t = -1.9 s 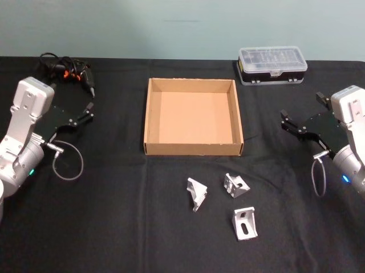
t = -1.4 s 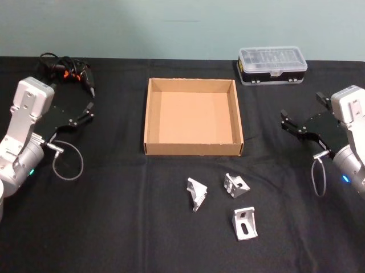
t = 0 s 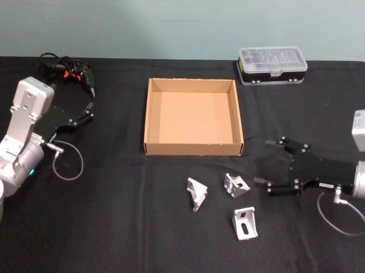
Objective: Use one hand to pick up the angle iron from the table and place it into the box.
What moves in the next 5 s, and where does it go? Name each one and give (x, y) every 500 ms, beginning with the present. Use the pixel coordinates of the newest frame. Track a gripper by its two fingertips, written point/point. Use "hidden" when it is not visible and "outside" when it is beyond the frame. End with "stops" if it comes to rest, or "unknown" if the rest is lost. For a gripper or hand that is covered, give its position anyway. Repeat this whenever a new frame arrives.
silver angle bracket: (236, 185) (236, 185) (236, 185) (236, 185) (236, 185) (235, 184) (235, 179) (235, 178) (234, 164) (232, 149) (214, 117)
robot's right gripper: (256, 182)/(266, 146) (240, 193)/(248, 156) (234, 194)/(242, 159) (227, 193)/(236, 160) (224, 196)/(233, 163) (225, 192)/(231, 166) (227, 185)/(230, 172) (229, 181)/(230, 176) (229, 181)/(230, 176) (227, 156)/(228, 150) (214, 102)/(216, 97)

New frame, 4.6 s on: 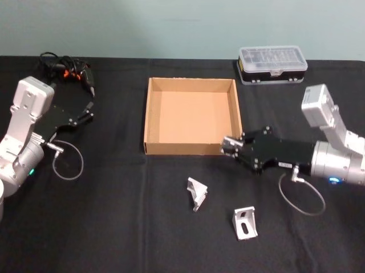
silver angle bracket: (232, 146) (210, 110) (196, 93) (196, 103) (197, 109) stops
robot's right gripper: (225, 147)/(227, 142) (207, 94)/(209, 90) (188, 97)/(191, 94) (189, 106)/(192, 103) (186, 108)/(193, 99) (182, 111)/(198, 91) (197, 106)/(216, 79) (243, 151)/(255, 117) (259, 202)/(261, 165) (253, 219)/(252, 179) (247, 223)/(247, 184)

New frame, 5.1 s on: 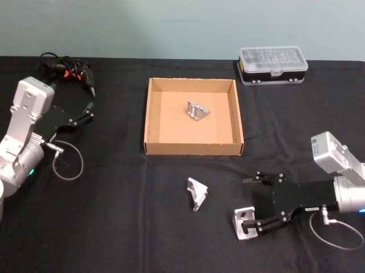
silver angle bracket: (245, 224) (245, 224) (245, 224) (244, 221) (244, 218) (241, 206) (233, 172) (224, 138) (219, 120) (213, 121) (213, 125)
robot's right gripper: (246, 224)/(246, 185) (243, 226)/(244, 188) (243, 221)/(243, 191) (244, 212)/(244, 200) (245, 208)/(245, 204) (245, 202)/(245, 198) (236, 160)/(236, 156) (226, 121)/(227, 118) (224, 108)/(226, 105) (217, 113)/(219, 111) (215, 114)/(220, 108)

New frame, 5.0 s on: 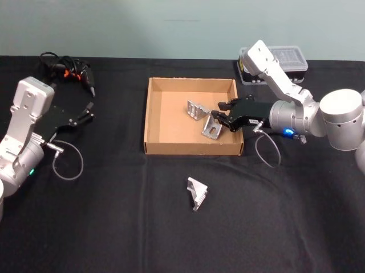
silver angle bracket: (197, 193) (197, 193) (197, 193) (197, 193) (197, 193) (197, 193) (197, 193) (197, 193) (197, 193) (196, 191) (198, 184)
robot's right gripper: (215, 114)/(220, 108) (210, 120)/(224, 103) (207, 119)/(226, 94) (211, 164)/(223, 131) (203, 205)/(214, 169) (199, 209)/(211, 174) (188, 211)/(201, 176) (186, 211)/(199, 178) (186, 210)/(198, 180) (188, 204)/(196, 185) (189, 197)/(197, 179)

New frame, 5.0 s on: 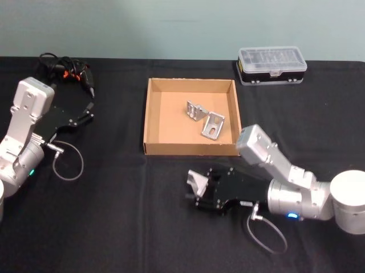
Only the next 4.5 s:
silver angle bracket: (198, 184) (195, 134) (182, 107) (176, 111) (176, 111) (177, 124) stops
robot's right gripper: (189, 197)/(197, 179) (186, 145)/(195, 128) (171, 119)/(181, 105) (165, 122)/(176, 108) (165, 121)/(176, 108) (161, 125)/(180, 104) (160, 124)/(179, 100) (199, 105)/(224, 80) (222, 121)/(248, 98) (221, 120)/(247, 97)

